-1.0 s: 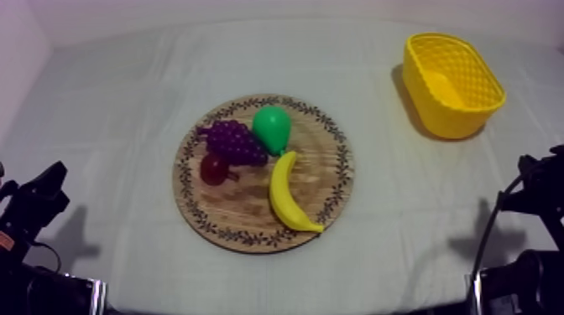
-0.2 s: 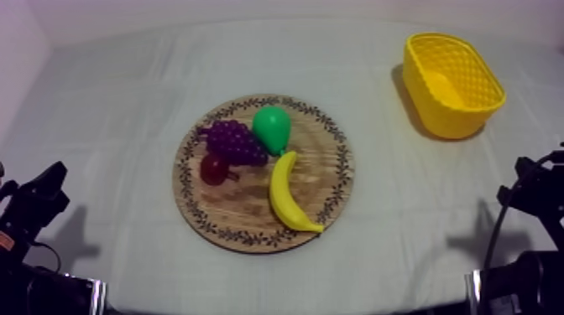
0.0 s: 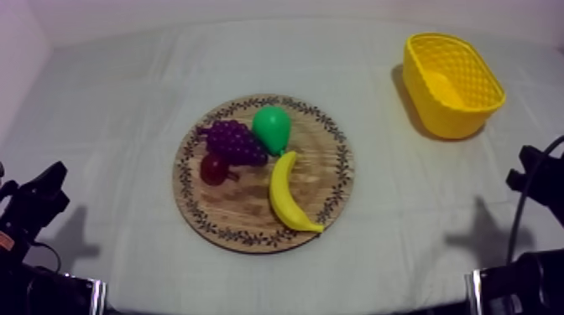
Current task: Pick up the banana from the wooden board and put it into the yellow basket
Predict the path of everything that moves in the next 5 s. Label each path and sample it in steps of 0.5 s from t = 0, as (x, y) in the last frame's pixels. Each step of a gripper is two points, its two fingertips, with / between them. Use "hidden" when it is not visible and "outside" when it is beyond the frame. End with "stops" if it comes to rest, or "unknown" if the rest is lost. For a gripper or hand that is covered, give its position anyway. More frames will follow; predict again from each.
yellow banana: (289, 195) (289, 195) (289, 195) (289, 195) (289, 195) (289, 195) (289, 195) (289, 195) (289, 195) (290, 194) (310, 169)
robot's right gripper: (525, 151)/(525, 151) (527, 69)/(527, 69) (460, 32)/(461, 32) (374, 104)/(375, 104) (336, 160)/(359, 152) (315, 168)/(374, 149) (284, 176)/(341, 155) (268, 195)/(319, 172) (252, 191)/(300, 169) (267, 205)/(297, 186) (286, 190)/(304, 178)

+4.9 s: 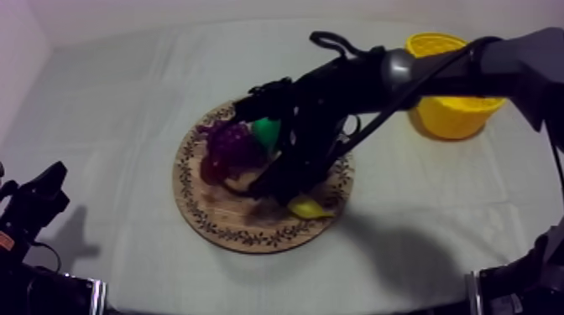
yellow banana: (295, 187) (369, 96) hidden hidden hidden hidden hidden hidden hidden hidden hidden
robot's right gripper: (282, 198)/(300, 186) (335, 109)/(353, 104) (445, 35)/(461, 39) (459, 63)/(475, 67) (447, 69)/(464, 73) (454, 69)/(466, 72) (500, 70)/(501, 70) (507, 126)/(507, 126) (516, 165)/(517, 165) (521, 163)/(522, 163) (523, 161)/(524, 161)

